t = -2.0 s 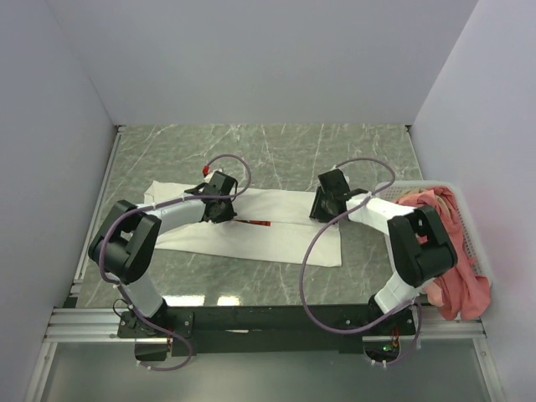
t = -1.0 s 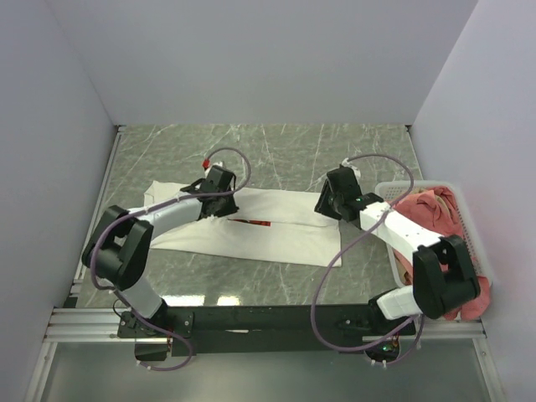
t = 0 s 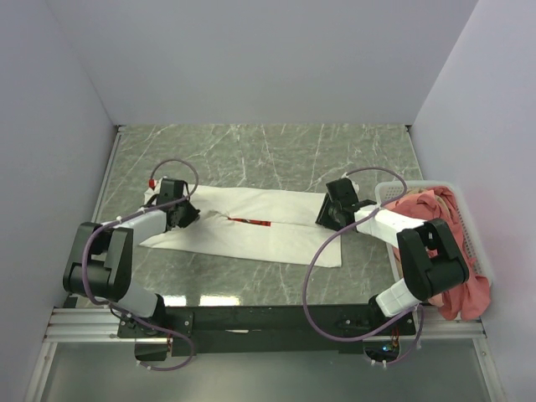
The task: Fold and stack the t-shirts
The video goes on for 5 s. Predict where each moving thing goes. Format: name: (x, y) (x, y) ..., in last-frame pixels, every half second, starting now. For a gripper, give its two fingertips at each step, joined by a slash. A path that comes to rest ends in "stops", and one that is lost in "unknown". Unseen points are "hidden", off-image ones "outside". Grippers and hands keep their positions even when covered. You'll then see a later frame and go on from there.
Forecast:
robot's left gripper: (197, 217)/(198, 216) (176, 212)/(186, 203) (160, 219)/(170, 209) (175, 212)/(180, 207) (183, 214)/(183, 214) (181, 225)/(181, 225) stops
robot's right gripper: (318, 222)/(325, 225) (314, 220)/(322, 223) (308, 217)/(316, 220) (306, 216)/(314, 219) (295, 213)/(302, 215) (245, 192)/(252, 192) (217, 193)/(224, 192) (195, 193)/(206, 192) (192, 202)/(203, 204) (188, 198)/(197, 200) (197, 204)/(197, 204)

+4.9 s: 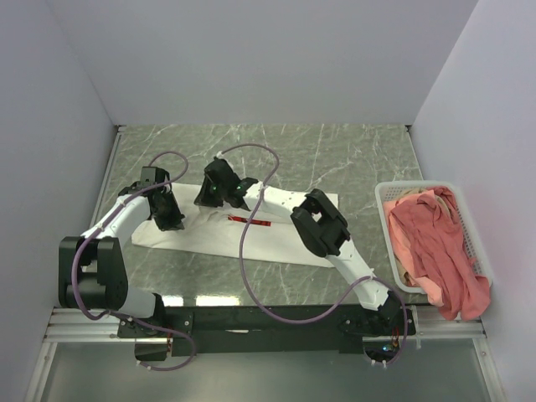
robot's left gripper: (183, 227)/(183, 227) (178, 225)/(178, 225) (174, 222)/(174, 222) (176, 222)/(176, 222) (170, 221)/(170, 221) (163, 218)/(165, 216) (162, 214)/(165, 211) (173, 232)/(173, 232) (164, 223)/(168, 218) (169, 217)/(172, 214) (176, 209)/(177, 206)
robot's right gripper: (195, 203)/(196, 203) (202, 203)/(202, 203) (201, 212)/(201, 212) (207, 219)/(207, 219) (202, 223)/(202, 223) (208, 230)/(217, 232) (224, 190)/(234, 191) (227, 214)/(236, 213) (234, 215)/(243, 214) (286, 193)/(297, 194) (306, 217)/(317, 219)

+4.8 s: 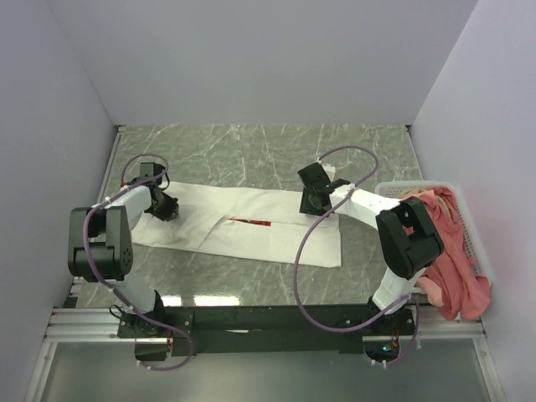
white t-shirt with red print: (241, 223) (238, 215) (235, 218) (231, 221) (228, 224) (228, 224) (228, 220) (240, 215) (247, 214) stops
robot's left gripper: (174, 217)/(176, 214) (180, 184)/(182, 182) (211, 158)/(226, 149) (193, 156)/(200, 149) (188, 233)/(194, 225) (200, 206)/(206, 200) (212, 191)/(215, 189) (239, 182)/(242, 180) (240, 168)/(249, 163) (208, 143)/(215, 137) (215, 138)/(226, 132)
robot's right gripper: (306, 211)/(317, 213) (295, 231)/(306, 233) (239, 280)/(251, 279) (270, 247)/(283, 247) (284, 260)/(298, 259) (281, 263)/(294, 262) (274, 269)/(286, 268) (279, 281)/(291, 281) (287, 265)/(302, 266) (264, 234)/(277, 234) (241, 230)/(254, 229)

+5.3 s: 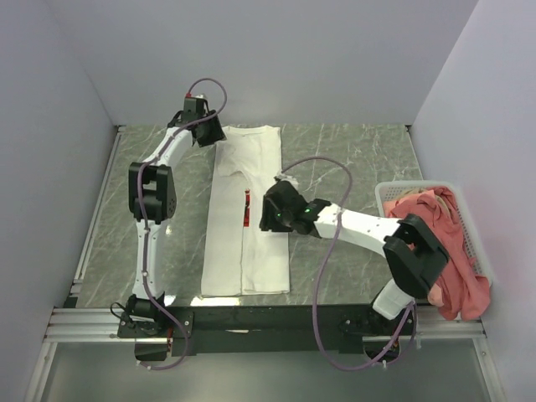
robot's left gripper: (215, 143)/(226, 138) (226, 138)/(239, 138) (224, 140)/(237, 141) (227, 142)/(240, 144) (214, 133)/(231, 133) (186, 227)/(192, 223) (195, 259)/(199, 255) (198, 285)/(206, 278) (205, 290)/(207, 288) (213, 294)/(213, 294) (230, 269)/(230, 269)
robot's right gripper: (260, 226)/(272, 226) (276, 218)/(288, 219) (278, 220)/(289, 221) (279, 223)/(290, 224) (283, 228)/(294, 229) (285, 285)/(296, 286) (285, 293)/(293, 296) (282, 289)/(290, 292) (275, 288)/(283, 291) (284, 294)/(284, 294) (280, 282)/(280, 282)

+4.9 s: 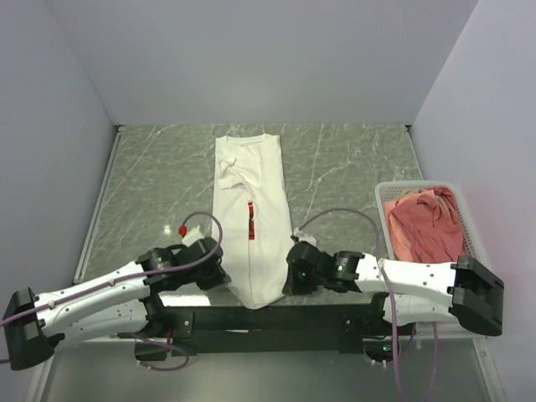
white t-shirt with red print: (250, 219) (250, 202) (250, 195) stops
robot's left gripper: (229, 279)/(229, 279) (226, 228)/(226, 228) (222, 205)/(222, 205) (218, 199)/(218, 199) (214, 197)/(217, 194) (218, 191)/(219, 190) (236, 217)/(236, 217) (222, 226)/(224, 224) (233, 230)/(233, 230) (220, 237)/(220, 237) (208, 248)/(219, 237)
robot's right gripper: (285, 291)/(285, 291) (274, 241)/(274, 241) (273, 213)/(273, 213) (279, 203)/(279, 203) (275, 199)/(276, 199) (273, 200)/(285, 202) (273, 226)/(283, 229) (288, 228)/(298, 231) (255, 227)/(262, 228) (284, 235)/(290, 237) (294, 236)/(308, 240)

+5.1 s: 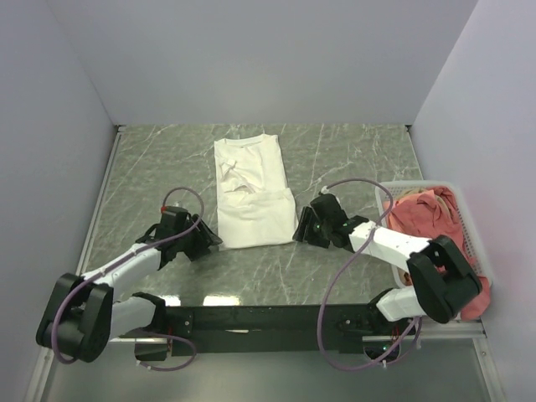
white t-shirt with red print: (253, 193) (253, 196) (257, 212) (265, 240) stops
robot's left gripper: (210, 250)/(221, 240) (226, 244)/(226, 244) (221, 257)/(221, 257) (210, 292)/(222, 283) (231, 217)/(239, 213) (235, 182)/(246, 178) (238, 192)/(250, 188) (240, 195)/(247, 193) (244, 195)/(244, 195) (244, 183)/(244, 183) (242, 185)/(243, 185)
robot's right gripper: (294, 237)/(308, 241) (294, 235)/(296, 235) (296, 260)/(296, 260) (301, 294)/(316, 295) (285, 211)/(300, 214) (268, 173)/(278, 175) (262, 183)/(270, 184) (260, 183)/(269, 184) (261, 186)/(269, 187) (261, 186)/(268, 187) (262, 183)/(265, 184)

